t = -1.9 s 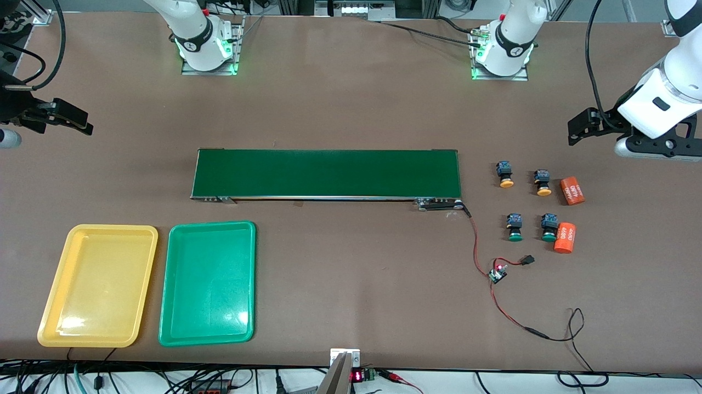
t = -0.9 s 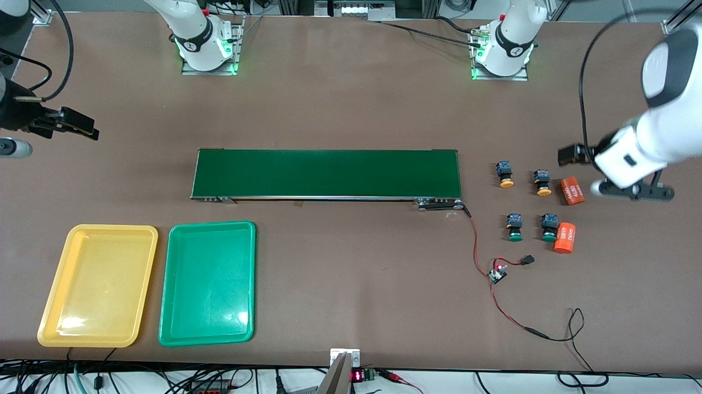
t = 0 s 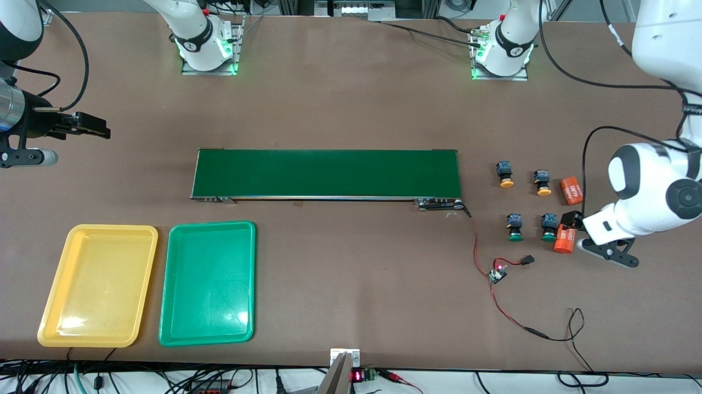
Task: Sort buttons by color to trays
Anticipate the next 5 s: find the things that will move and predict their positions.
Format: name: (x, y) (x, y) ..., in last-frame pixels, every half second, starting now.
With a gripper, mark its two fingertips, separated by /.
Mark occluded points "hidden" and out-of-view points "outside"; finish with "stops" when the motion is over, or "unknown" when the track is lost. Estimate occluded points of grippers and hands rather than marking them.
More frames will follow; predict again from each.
orange cylinder: (565, 238) (564, 239) (568, 241) (569, 241) (569, 241) (556, 229) (518, 194) hidden (435, 173) (431, 170) (425, 167)
robot's left gripper: (565, 227)/(596, 240) (557, 232)/(587, 243) (559, 234)/(579, 242) (560, 236)/(580, 243) (563, 236)/(578, 241) (557, 221)/(573, 228) (499, 174)/(511, 187) (453, 165)/(458, 181) (440, 162)/(443, 178) (446, 157)/(453, 186) (492, 162)/(511, 191)

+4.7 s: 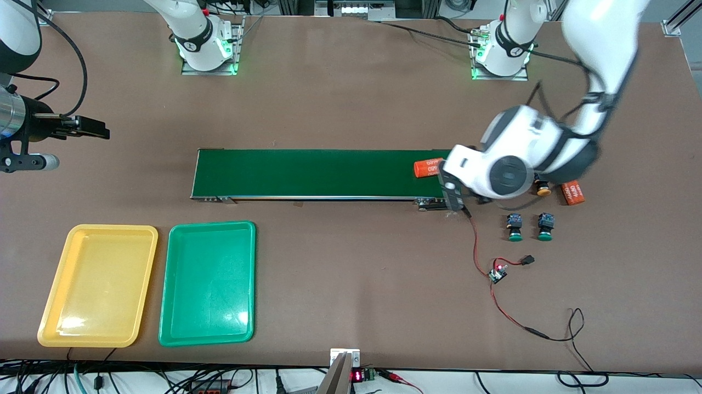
orange cylinder: (429, 167) (423, 167) (415, 167) (408, 167) (399, 167) (392, 167) (385, 167) (377, 167) (370, 167) (363, 167) (355, 167)
orange cylinder: (571, 190) hidden (571, 190) (571, 190) (571, 190) (572, 190) (576, 189) (581, 188) (554, 176) hidden (427, 160)
robot's left gripper: (468, 160)/(477, 190) (502, 166)/(527, 192) (559, 190)/(594, 212) (595, 191)/(632, 206) (586, 180)/(620, 187) (565, 186)/(595, 187) (556, 194)/(580, 193) (568, 193)/(582, 194) (547, 173)/(563, 178) (474, 145)/(486, 157) (426, 150)/(431, 165)

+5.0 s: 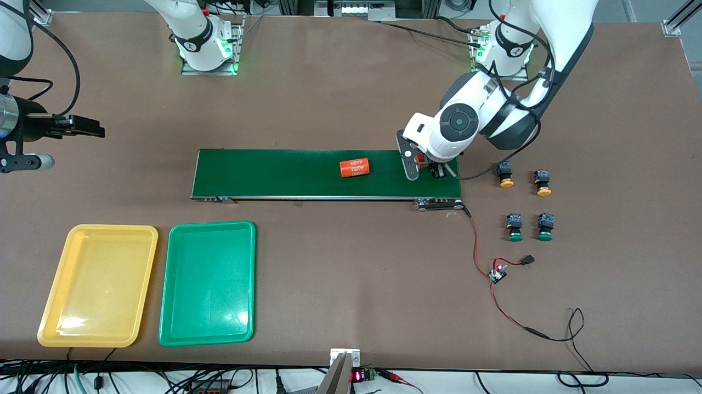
orange cylinder: (354, 167) (347, 167) (340, 167) (333, 167) (325, 167) (318, 167) (311, 167) (304, 167) (298, 167) (290, 167) (284, 167)
orange cylinder: (427, 160) (425, 166) (419, 167) (414, 172) (406, 171) (398, 168) (391, 167) (384, 167) (378, 167) (371, 167) (364, 167)
green push button: (514, 227) (514, 227) (514, 227) (514, 227) (514, 227) (514, 227) (514, 226) (513, 225) (501, 214) (458, 176) hidden
robot's left gripper: (426, 151)/(431, 166) (426, 154)/(429, 173) (444, 163)/(453, 192) (488, 188)/(515, 208) (509, 218)/(536, 224) (507, 221)/(536, 228) (503, 219)/(530, 226) (508, 222)/(520, 225) (502, 207)/(514, 210) (456, 168)/(469, 171) (431, 166)/(443, 168)

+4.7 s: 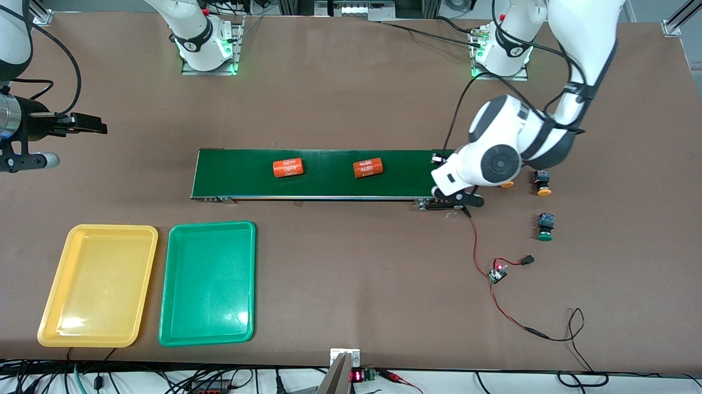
orange cylinder: (287, 167) (281, 167) (274, 167) (268, 167) (261, 167) (253, 167) (246, 167) (240, 167) (233, 167) (226, 166) (219, 166)
orange cylinder: (367, 167) (361, 167) (354, 167) (347, 167) (340, 167) (333, 167) (326, 167) (319, 167) (312, 167) (305, 167) (298, 167)
green push button: hidden (427, 170) (426, 172) (420, 172) (414, 173) (405, 173) (398, 173) (391, 173) (384, 173) (377, 173) (370, 173)
green push button: (545, 227) (545, 227) (545, 227) (545, 227) (545, 227) (547, 228) (548, 228) (548, 228) (548, 225) (493, 206) hidden
robot's left gripper: (441, 162)/(454, 165) (427, 166)/(441, 168) (422, 162)/(452, 166) (494, 186)/(527, 183) (540, 207)/(572, 211) (538, 227)/(567, 235) (536, 225)/(562, 231) (537, 218)/(550, 221) (544, 219)/(557, 222) (489, 188)/(501, 195) (425, 171)/(437, 174)
robot's right gripper: (66, 132)/(104, 130) (66, 132)/(104, 130) (75, 131)/(112, 128) (93, 127)/(129, 123) (121, 120)/(156, 118) (127, 123)/(162, 119) (145, 126)/(179, 124) (148, 126)/(182, 125) (149, 127)/(183, 125) (164, 130)/(197, 130) (184, 134)/(217, 133)

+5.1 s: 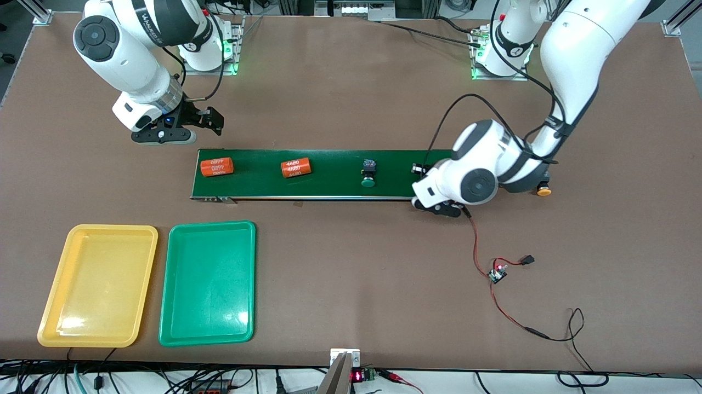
orange cylinder: (217, 166) (209, 166) (202, 166) (193, 167) (179, 179) (171, 191) stops
orange cylinder: (296, 167) (288, 167) (281, 167) (274, 167) (267, 167) (260, 167) (253, 167) (246, 167) (239, 167) (233, 167) hidden
green push button: (369, 173) (360, 173) (353, 173) (346, 173) (339, 173) (332, 173) (326, 173) (320, 173) (314, 172) (309, 172) (271, 189)
green push button: hidden hidden (412, 171) (409, 171) (402, 171) (395, 171) (388, 171) (381, 171) (374, 171) (368, 171) (361, 171)
yellow push button: hidden (505, 174) (505, 174) (505, 174) (505, 174) (505, 174) (505, 174) (505, 174) (505, 176) (496, 179) (449, 174)
robot's left gripper: (421, 169)/(433, 172) (415, 160)/(430, 163) (418, 159)/(450, 163) (487, 175)/(523, 177) (507, 172)/(538, 175) (499, 171)/(527, 173) (495, 170)/(523, 172) (493, 169)/(520, 171) (498, 171)/(510, 171) (499, 173)/(512, 174) (439, 169)/(452, 169)
robot's right gripper: (184, 134)/(217, 133) (194, 134)/(227, 134) (200, 134)/(232, 135) (234, 135)/(266, 135) (262, 143)/(293, 141) (268, 152)/(299, 151) (289, 160)/(319, 162) (291, 164)/(320, 167) (295, 168)/(323, 173) (302, 176)/(317, 179) (267, 194)/(281, 195)

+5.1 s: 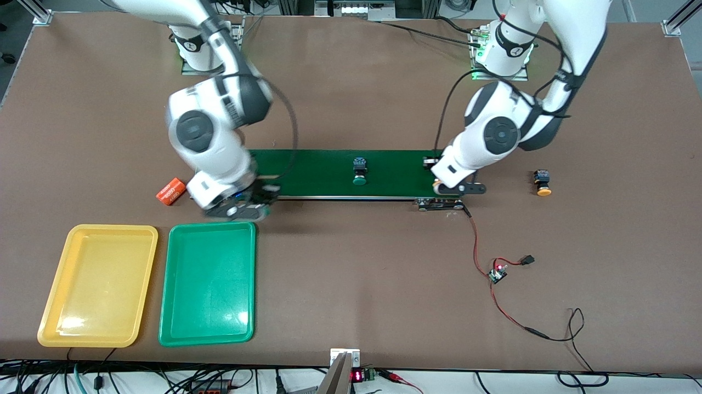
orange cylinder: (172, 192) (172, 192) hidden hidden hidden (172, 192) (166, 188) (159, 183) (152, 179) stops
orange cylinder: hidden (217, 166) (213, 166) (205, 168) (198, 169) (191, 171) (174, 155) (156, 138) (139, 121) (122, 108) (106, 97)
green push button: (261, 194) (198, 238) (187, 257) (188, 260) stops
green push button: (360, 171) (354, 171) (348, 171) (341, 171) (334, 171) (327, 171) (320, 170) (313, 170) (306, 170) (302, 170) (298, 171)
yellow push button: (437, 172) (425, 173) (418, 173) (411, 173) (404, 173) (398, 173) (391, 173) (384, 173) (376, 173) (369, 173) (363, 173)
yellow push button: (543, 183) (543, 183) (543, 183) (543, 183) (543, 183) (543, 183) (511, 181) (476, 179) (440, 176) (432, 176) (426, 176)
robot's left gripper: (430, 168)/(442, 168) (417, 168)/(440, 168) (451, 172)/(481, 172) (527, 180)/(556, 181) (534, 182)/(562, 182) (532, 177)/(549, 177) (537, 178)/(550, 178) (482, 175)/(494, 176) (432, 168)/(444, 169) (433, 171)/(460, 173) (509, 168)/(545, 173)
robot's right gripper: (252, 204)/(266, 204) (179, 251)/(193, 249) (180, 262)/(194, 260) (171, 262)/(199, 258) (195, 229)/(226, 228) (254, 176)/(285, 177) (278, 170)/(308, 172) (279, 170)/(309, 172) (280, 170)/(309, 172) (281, 172)/(309, 173) (286, 178)/(298, 179)

